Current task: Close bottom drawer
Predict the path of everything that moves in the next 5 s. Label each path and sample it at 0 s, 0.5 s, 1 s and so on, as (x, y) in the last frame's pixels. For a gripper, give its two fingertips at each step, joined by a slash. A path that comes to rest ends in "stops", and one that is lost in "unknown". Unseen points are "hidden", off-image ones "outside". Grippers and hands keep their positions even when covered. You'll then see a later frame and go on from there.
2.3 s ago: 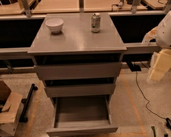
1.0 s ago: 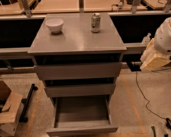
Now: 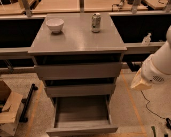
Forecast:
robot gripper with yellow fingers: (132, 83)/(132, 88) (130, 89)/(130, 93) (128, 94)/(127, 98) (126, 99)/(125, 103) (124, 104)/(123, 107) (121, 109)/(121, 112) (120, 112)/(120, 115) (120, 115)/(119, 117) (119, 119)/(119, 121) (119, 121)/(119, 124) (118, 123)/(118, 125)

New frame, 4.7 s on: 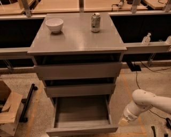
gray wooden drawer: (82, 116) (82, 116) (82, 116) (82, 116) (82, 116) (82, 116) (82, 116) (82, 114) (82, 112) (82, 111) (81, 110)
robot gripper with yellow fingers: (119, 122)/(119, 124) (118, 124)/(117, 126) (116, 127)/(116, 129) (116, 129)/(116, 131) (116, 130)/(116, 132) (114, 130)/(114, 132) (113, 130)/(113, 132) (110, 126)/(111, 128) (108, 122)/(109, 124) (106, 120)/(107, 122) (104, 116)/(104, 118)

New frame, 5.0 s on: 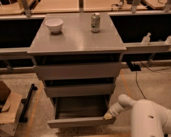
gray wooden drawer: (81, 110) (81, 110) (81, 110) (81, 110) (81, 109) (81, 107) (81, 102) (81, 101) (79, 100) (77, 100) (77, 100)
robot gripper with yellow fingers: (104, 116)/(104, 118) (105, 117)/(106, 119) (106, 119)/(107, 121) (107, 120)/(108, 122) (106, 121)/(107, 123) (105, 122)/(106, 124) (104, 121)/(105, 124) (101, 117)/(102, 119) (97, 108)/(98, 110) (93, 100)/(94, 103) (92, 100)/(93, 102)

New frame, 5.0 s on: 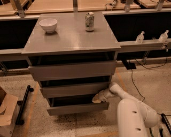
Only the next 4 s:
gray wooden drawer: (77, 100) (77, 100) (77, 100) (77, 100) (77, 100) (77, 98) (77, 97) (77, 96) (77, 95)
robot gripper with yellow fingers: (92, 100)/(93, 102) (93, 102)/(94, 104) (95, 105)/(96, 107) (96, 108)/(97, 110) (98, 111)/(99, 113) (97, 109)/(98, 111) (96, 106)/(98, 108) (96, 104)/(96, 106) (95, 101)/(95, 103)

